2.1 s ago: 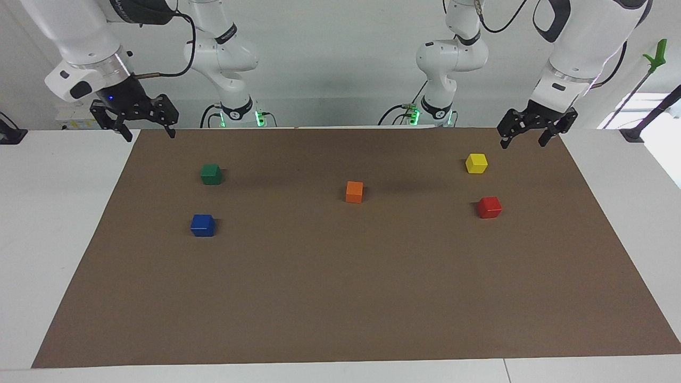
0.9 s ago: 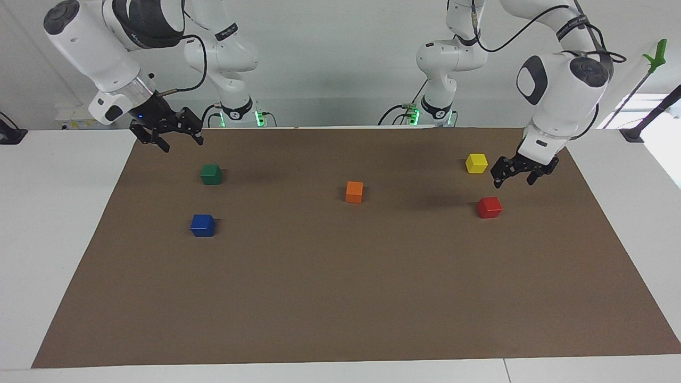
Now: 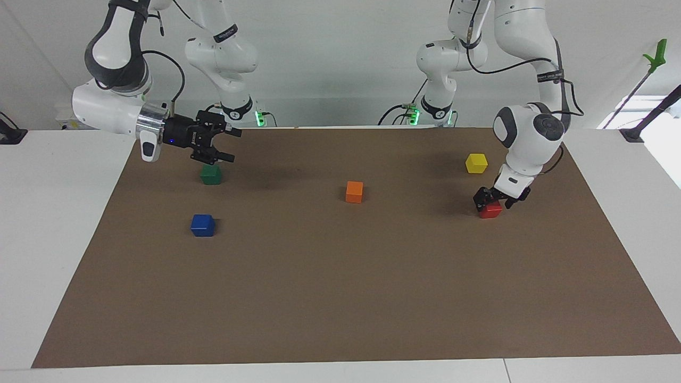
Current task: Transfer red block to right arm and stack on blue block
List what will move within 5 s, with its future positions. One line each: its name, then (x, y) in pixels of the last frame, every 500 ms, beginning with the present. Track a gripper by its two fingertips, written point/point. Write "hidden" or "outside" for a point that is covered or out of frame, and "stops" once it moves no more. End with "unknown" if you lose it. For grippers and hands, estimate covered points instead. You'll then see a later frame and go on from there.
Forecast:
red block: (490, 207) (491, 206) (463, 162) (415, 125) (370, 109) (340, 109) (337, 109) stops
robot's left gripper: (481, 210)/(507, 206) (483, 209)/(497, 206) (462, 169)/(475, 162) (389, 121)/(397, 110) (359, 129)/(357, 114) (339, 120)/(337, 106) (337, 121)/(335, 108) (334, 120)/(333, 107) (335, 119)/(334, 106) (335, 118)/(336, 97) (373, 131)/(379, 111)
robot's right gripper: (233, 159)/(240, 136) (270, 140)/(265, 114) (296, 124)/(281, 101) (308, 128)/(289, 106) (336, 122)/(316, 99) (341, 130)/(320, 108) (346, 119)/(322, 99) (349, 114)/(330, 97) stops

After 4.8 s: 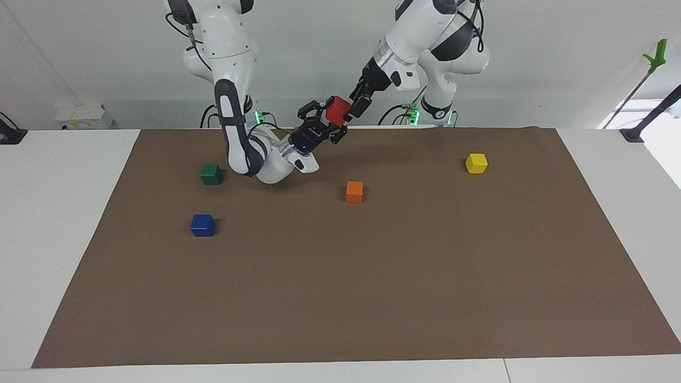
red block: (337, 110) (335, 116) (333, 123) (334, 134) (324, 129) (311, 127) (285, 131) (242, 143) (209, 167) (200, 192) (197, 206)
robot's left gripper: (346, 119)/(351, 99) (411, 144)/(417, 128) (455, 160)/(472, 147) (478, 150)/(510, 139) (478, 148)/(509, 138) (479, 157)/(510, 150) stops
robot's right gripper: (350, 110)/(334, 98) (348, 112)/(333, 99) (346, 126)/(332, 112) (347, 142)/(336, 126) (340, 132)/(335, 114) (320, 131)/(324, 113) (286, 134)/(298, 119) (228, 148)/(246, 138) (203, 162)/(223, 159) (189, 196)/(209, 196) (190, 209)/(210, 208)

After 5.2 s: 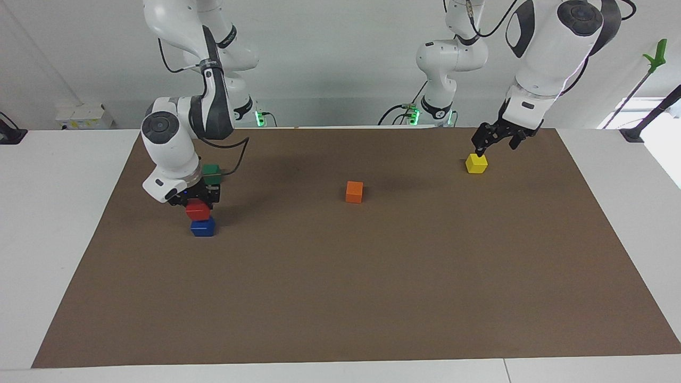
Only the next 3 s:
robot's right gripper: (189, 213)/(209, 211) (190, 217)/(209, 216) (181, 216)/(209, 215) (169, 211)/(202, 211) (151, 180)/(189, 178) (137, 139)/(177, 138) (132, 138)/(172, 137)

